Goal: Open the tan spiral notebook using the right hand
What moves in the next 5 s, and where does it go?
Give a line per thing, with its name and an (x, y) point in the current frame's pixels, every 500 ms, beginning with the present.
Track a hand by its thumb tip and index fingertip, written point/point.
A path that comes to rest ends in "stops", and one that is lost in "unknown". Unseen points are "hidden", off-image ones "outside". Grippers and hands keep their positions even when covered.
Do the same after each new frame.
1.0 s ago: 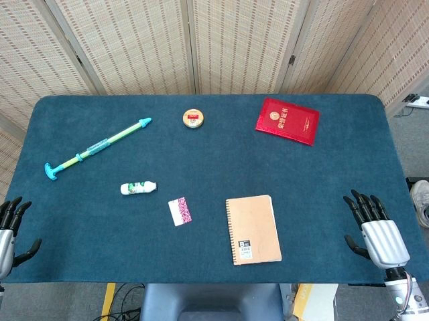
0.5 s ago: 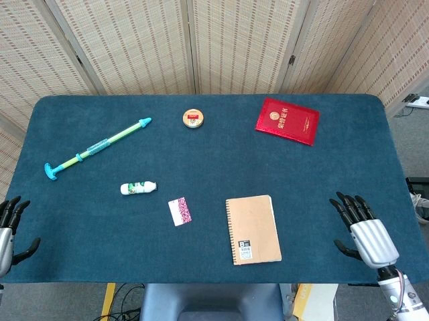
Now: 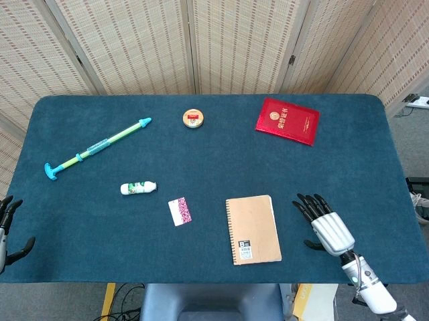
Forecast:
tan spiral notebook: (253, 230) (253, 230) (253, 230) (253, 230) (247, 229) (239, 225) (235, 226) (225, 227) (217, 227) stops
left robot hand: (34, 237)/(22, 201) (31, 237)/(17, 201) (30, 237)/(17, 200) (28, 237)/(15, 200) (23, 236)/(7, 200) (16, 237)/(0, 201) outside outside outside outside (17, 243)/(0, 207)
right robot hand: (305, 241)/(293, 201) (286, 236)/(273, 199) (280, 236)/(267, 200) (278, 235)/(265, 200) (273, 235)/(261, 199) (261, 231)/(246, 194) (229, 226)/(207, 193) (199, 227)/(177, 196) (196, 225)/(173, 194) (256, 216)/(241, 179) (326, 226)/(322, 184)

